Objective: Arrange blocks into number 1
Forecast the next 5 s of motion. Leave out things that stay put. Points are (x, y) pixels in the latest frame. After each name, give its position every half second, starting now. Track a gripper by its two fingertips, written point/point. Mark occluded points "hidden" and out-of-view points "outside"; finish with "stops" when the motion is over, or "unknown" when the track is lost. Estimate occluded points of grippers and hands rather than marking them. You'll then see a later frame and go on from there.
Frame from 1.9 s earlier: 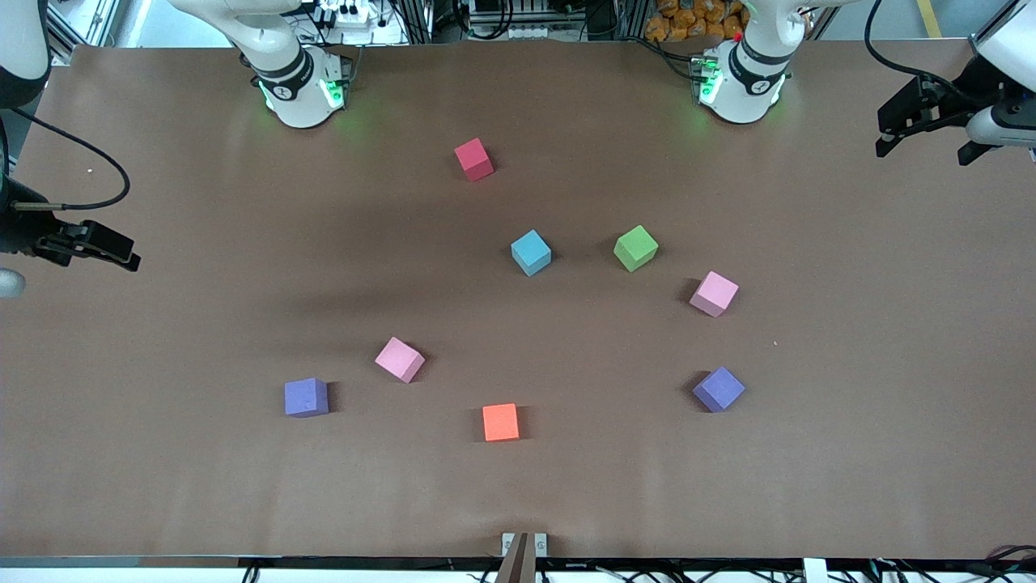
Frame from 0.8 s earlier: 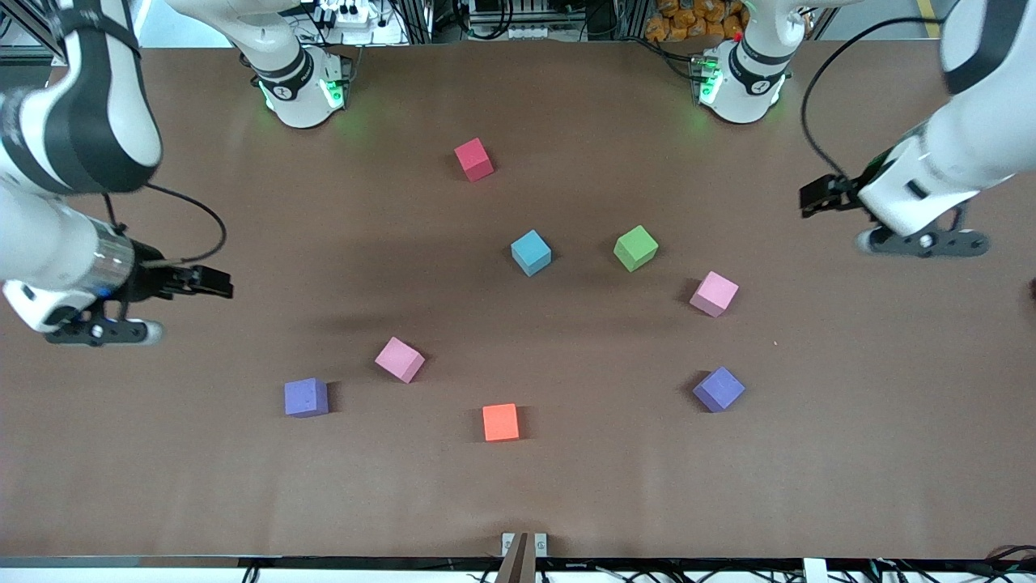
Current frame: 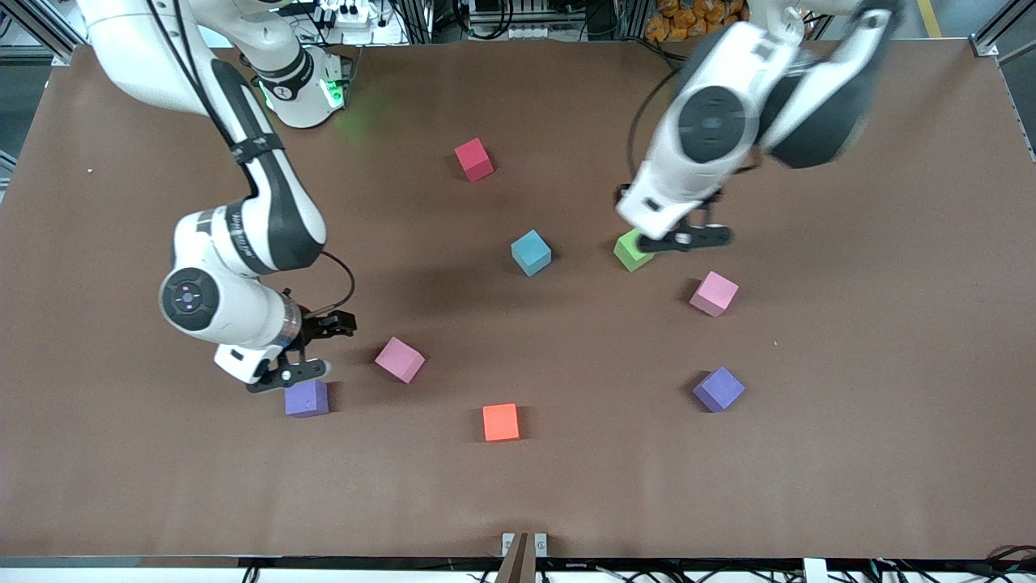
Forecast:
red block: (473, 159) (473, 159) (473, 159) (473, 159) (474, 160) (478, 162) (482, 165) (491, 170) (509, 163) stops
robot's left gripper: (636, 209)/(690, 203) (538, 189)/(581, 175) (482, 176)/(519, 157) (449, 179)/(483, 158) (445, 166)/(479, 147) (452, 164)/(485, 145) (466, 167)/(486, 154) (479, 175)/(501, 165) (496, 158)/(520, 155) (499, 159)/(523, 159) (494, 152)/(529, 153)
robot's right gripper: (302, 344)/(348, 332) (334, 367)/(374, 340) (335, 369)/(374, 341) (335, 369)/(374, 341) (335, 370)/(374, 342) (337, 370)/(376, 341) (345, 372)/(383, 343) (355, 382)/(387, 348) (366, 378)/(397, 344) (375, 376)/(405, 342) (383, 374)/(412, 340)

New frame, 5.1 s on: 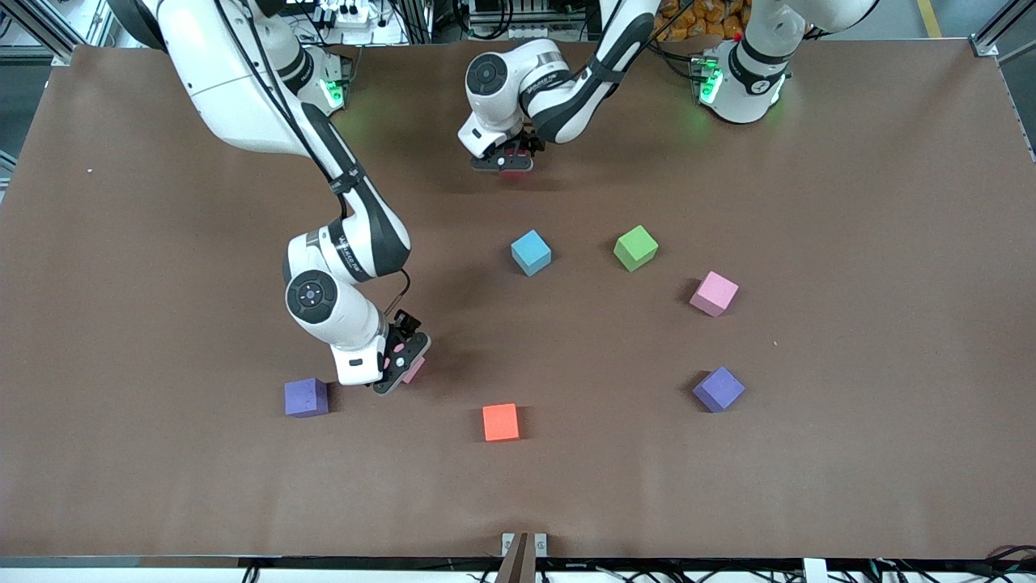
light blue block: (531, 251) (531, 251) (531, 251) (536, 256) (542, 262) hidden hidden hidden (507, 217) (505, 199) (507, 192)
pink block: (400, 360) (400, 360) (400, 360) (391, 360) (380, 354) (374, 328) (375, 318) (381, 316) (385, 310) (385, 300) (392, 294)
robot's left gripper: (493, 152)/(530, 153) (494, 167)/(533, 162) (507, 223)/(544, 205) (516, 259)/(548, 235) (511, 265)/(543, 239) (523, 276)/(553, 248) (526, 274)/(555, 247) (527, 265)/(546, 248) (494, 224)/(516, 213) (492, 194)/(514, 192) (500, 183)/(522, 182)
robot's right gripper: (384, 374)/(412, 340) (386, 375)/(415, 341) (388, 375)/(414, 345) (380, 372)/(400, 353) (366, 360)/(390, 344) (359, 330)/(385, 318) (360, 321)/(385, 308) (365, 318)/(390, 305) (367, 313)/(393, 302) (369, 299)/(395, 293) (370, 293)/(397, 290)

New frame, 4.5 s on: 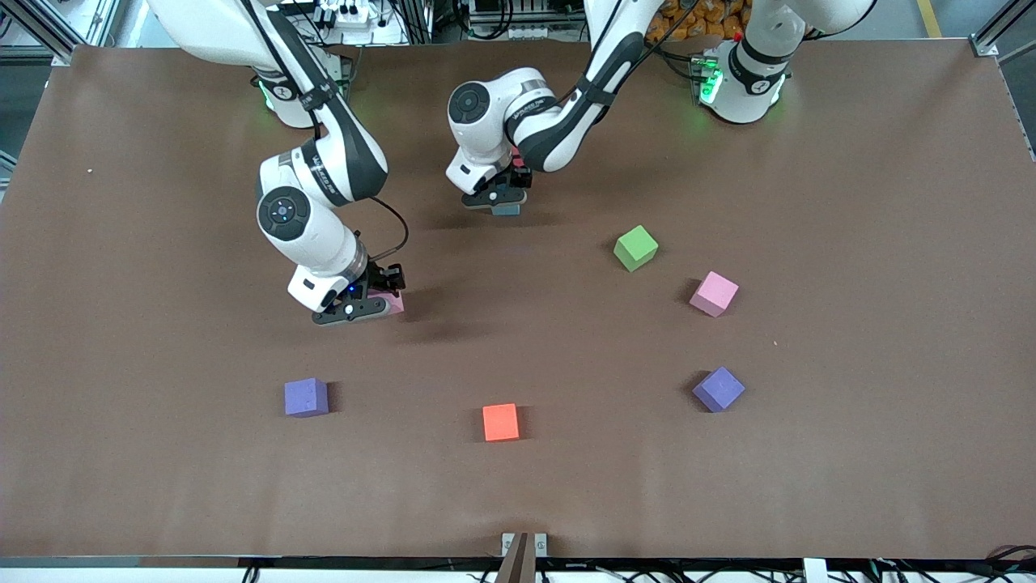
pink block: (385, 300) (392, 293) (399, 287) (405, 282) (409, 276) (414, 271) (449, 246) (504, 222) (513, 210) stops
robot's left gripper: (493, 194)/(515, 192) (500, 182)/(522, 181) (500, 177)/(523, 177) (501, 177)/(523, 177) (492, 177)/(526, 175) (496, 202)/(536, 194) (564, 272)/(601, 253) (617, 302)/(653, 279) (629, 278)/(664, 252) (618, 258)/(647, 231) (621, 256)/(649, 228)
robot's right gripper: (369, 299)/(395, 293) (370, 292)/(397, 289) (389, 278)/(416, 277) (388, 276)/(415, 275) (390, 274)/(417, 272) (398, 267)/(425, 265) (441, 239)/(467, 238) (489, 222)/(514, 223) (498, 212)/(522, 212) stops

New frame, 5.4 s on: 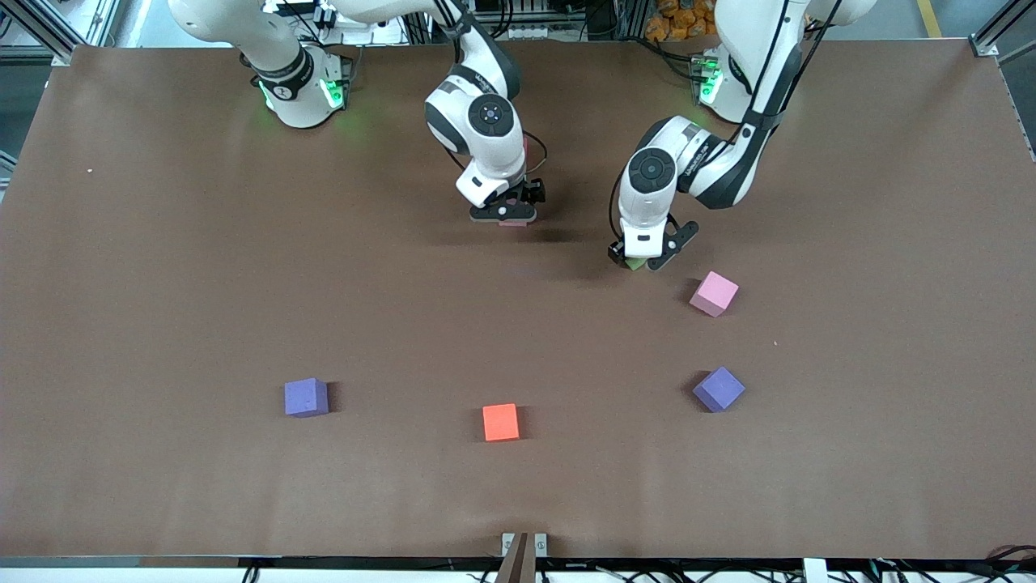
green block: (636, 248) (625, 252) (585, 260) (539, 262) (523, 248) (508, 235) stops
robot's left gripper: (621, 258)/(647, 233) (618, 263)/(638, 248) (560, 263)/(586, 255) (517, 256)/(543, 252) (499, 233)/(524, 232) (494, 233)/(519, 232) (488, 233)/(522, 231) (494, 250)/(534, 241) (580, 305)/(617, 280) (685, 347)/(714, 312) (707, 329)/(735, 293)
robot's right gripper: (491, 206)/(529, 205) (449, 230)/(492, 235) (349, 302)/(395, 301) (301, 345)/(350, 338) (282, 359)/(330, 347) (290, 374)/(335, 365) (282, 388)/(328, 380) (270, 388)/(316, 381) (277, 394)/(321, 386) (284, 398)/(328, 390) (298, 399)/(338, 391)

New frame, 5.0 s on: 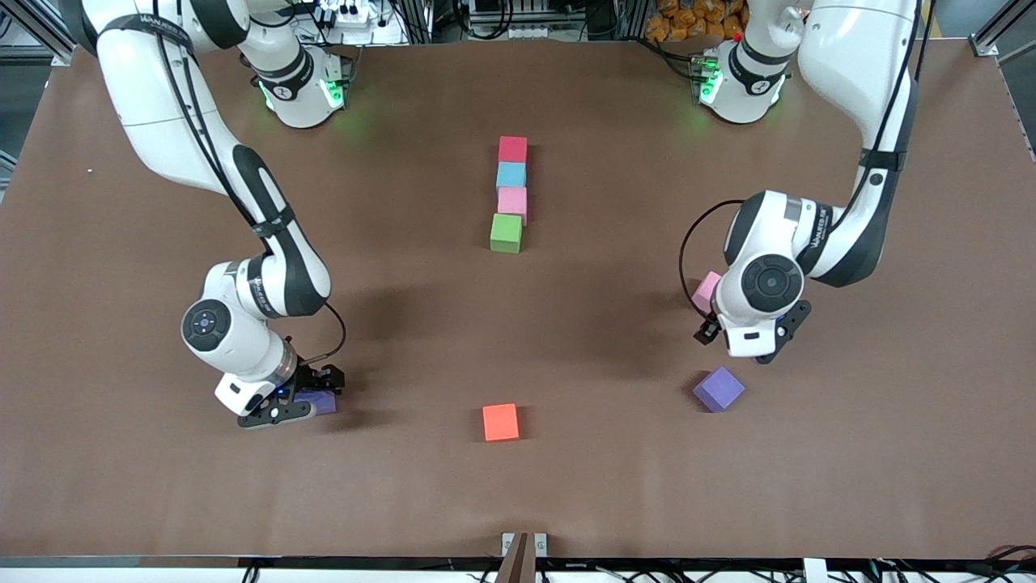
purple block: (316, 397) (328, 396) (395, 354) (463, 302) (498, 265) (507, 254) stops
robot's left gripper: (707, 329)/(735, 293) (729, 327)/(756, 291) (776, 321)/(813, 289) (822, 315)/(875, 292) (843, 282)/(903, 265) (887, 218)/(957, 212) (865, 190)/(940, 196) (879, 184)/(956, 191) (889, 181)/(968, 187) stops
robot's right gripper: (298, 399)/(338, 391) (316, 399)/(342, 395) (361, 373)/(387, 370) (465, 292)/(491, 293) (483, 265)/(508, 266) (495, 252)/(520, 253) (479, 262)/(520, 264) (386, 285)/(433, 288) (257, 294)/(312, 297) (134, 277)/(192, 281) (81, 258)/(144, 262)

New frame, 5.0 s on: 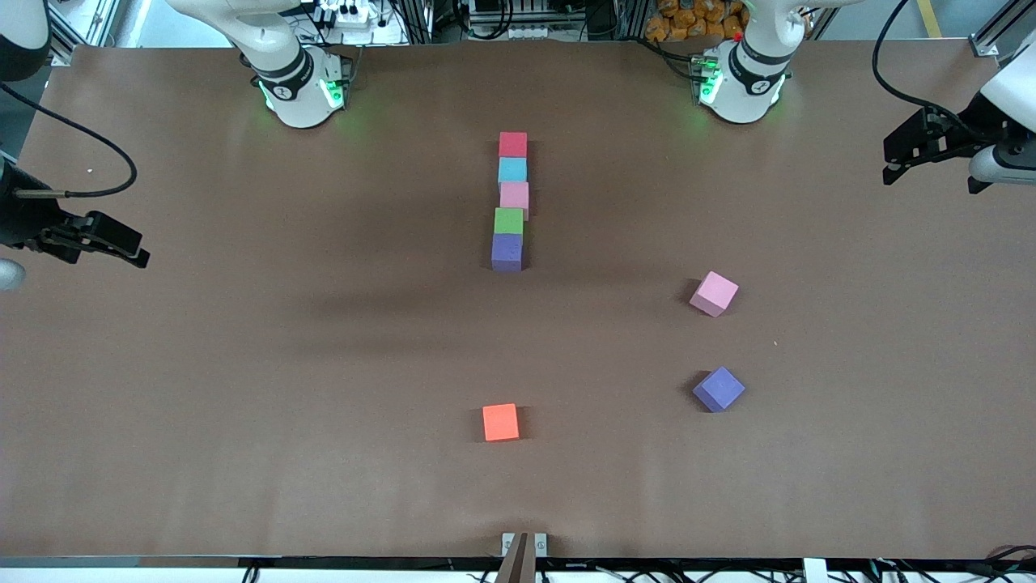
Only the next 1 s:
robot's right gripper: (82, 258)/(145, 262) (49, 257)/(114, 261) (52, 258)/(118, 261)

